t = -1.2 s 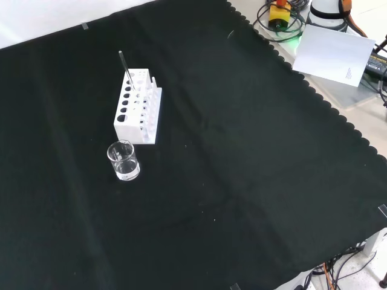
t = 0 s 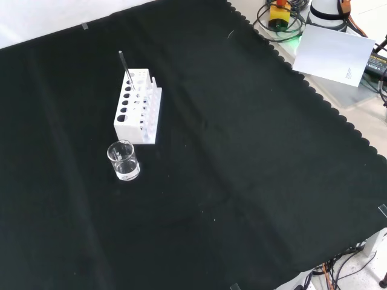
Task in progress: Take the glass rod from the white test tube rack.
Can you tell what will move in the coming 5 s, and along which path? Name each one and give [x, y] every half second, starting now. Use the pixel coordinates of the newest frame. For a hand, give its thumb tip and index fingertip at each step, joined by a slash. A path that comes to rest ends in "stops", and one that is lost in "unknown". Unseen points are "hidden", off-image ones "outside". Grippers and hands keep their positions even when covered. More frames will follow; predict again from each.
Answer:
white and black robot hand: outside outside outside outside [94, 0]/[130, 9] [93, 5]/[126, 15] [93, 11]/[124, 21] [95, 17]/[125, 26] [99, 37]/[126, 44] [105, 51]/[129, 56] [110, 54]/[132, 58]

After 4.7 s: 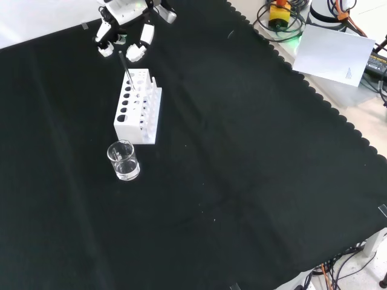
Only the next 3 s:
glass rod: [130, 79] [130, 79] [130, 79] [130, 79] [129, 79] [130, 70] [133, 52]
white and black robot hand: [108, 53]/[131, 57] [111, 55]/[132, 59] [113, 55]/[131, 59] [117, 61]/[131, 63] [118, 63]/[127, 65] [122, 49]/[132, 52] [130, 25]/[140, 31]

